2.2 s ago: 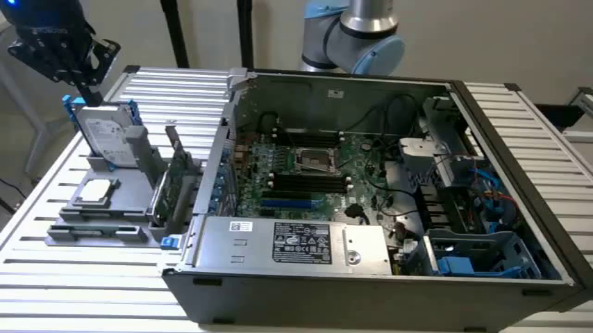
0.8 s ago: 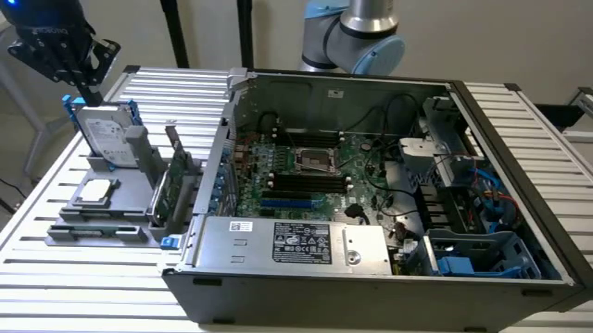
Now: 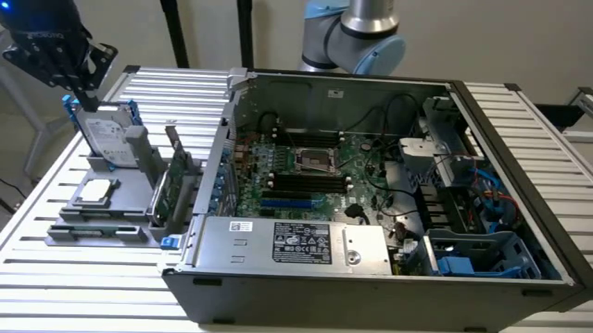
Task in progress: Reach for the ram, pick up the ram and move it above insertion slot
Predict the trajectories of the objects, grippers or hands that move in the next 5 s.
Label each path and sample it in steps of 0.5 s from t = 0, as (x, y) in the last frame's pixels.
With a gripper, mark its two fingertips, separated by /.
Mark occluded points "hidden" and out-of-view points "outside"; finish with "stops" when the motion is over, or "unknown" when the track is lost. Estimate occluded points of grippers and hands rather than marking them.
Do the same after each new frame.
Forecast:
black two-finger gripper: (90, 111)/(95, 109) (85, 122)/(90, 120) (79, 132)/(85, 130) (74, 143)/(79, 140) (69, 154)/(74, 151) (67, 154)/(73, 151) stops

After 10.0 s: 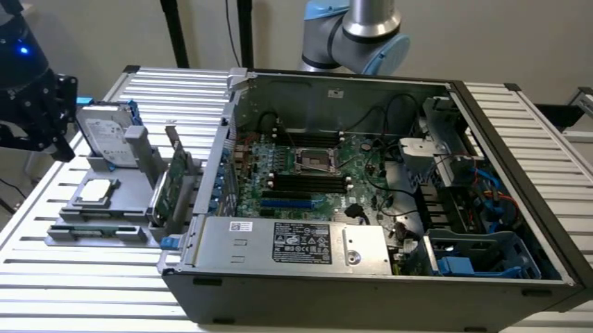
black two-finger gripper: (66, 161)/(71, 157) (67, 161)/(72, 158) (68, 161)/(73, 158) (69, 162)/(74, 158) (69, 164)/(75, 157) (69, 168)/(77, 154) (69, 175)/(78, 159) (71, 182)/(80, 165) (72, 188)/(82, 172) (74, 195)/(83, 178) (76, 202)/(86, 184)

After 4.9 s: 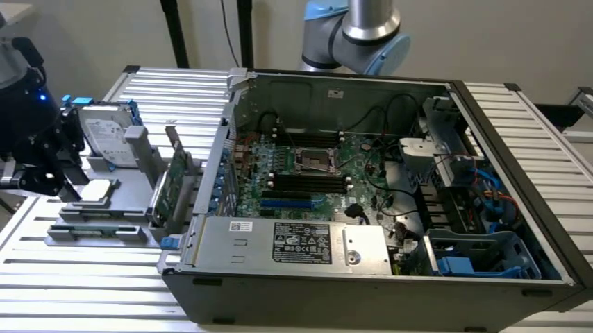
black two-finger gripper: (76, 201)/(85, 183) (79, 207)/(88, 188) (82, 212)/(91, 193) (86, 217)/(94, 198) (89, 219)/(97, 201) (92, 222)/(100, 203) (94, 225)/(103, 207) (98, 229)/(107, 212) (100, 233)/(110, 216) stops

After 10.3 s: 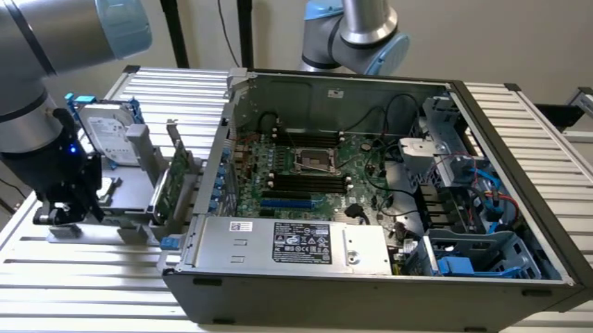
green RAM stick: (90, 220) (85, 212) (82, 203) (81, 193) (83, 183) (85, 172) (87, 161) (91, 151) (99, 143) (107, 136) (112, 132)
black two-finger gripper: (101, 221)/(103, 217) (96, 212)/(98, 209) (93, 203)/(95, 200) (92, 194)/(94, 191) (95, 183)/(97, 180) (99, 173)/(101, 169) (103, 162)/(104, 158) (107, 152)/(110, 149) (115, 145)/(118, 142) (122, 138)/(125, 135) (127, 134)/(130, 130)

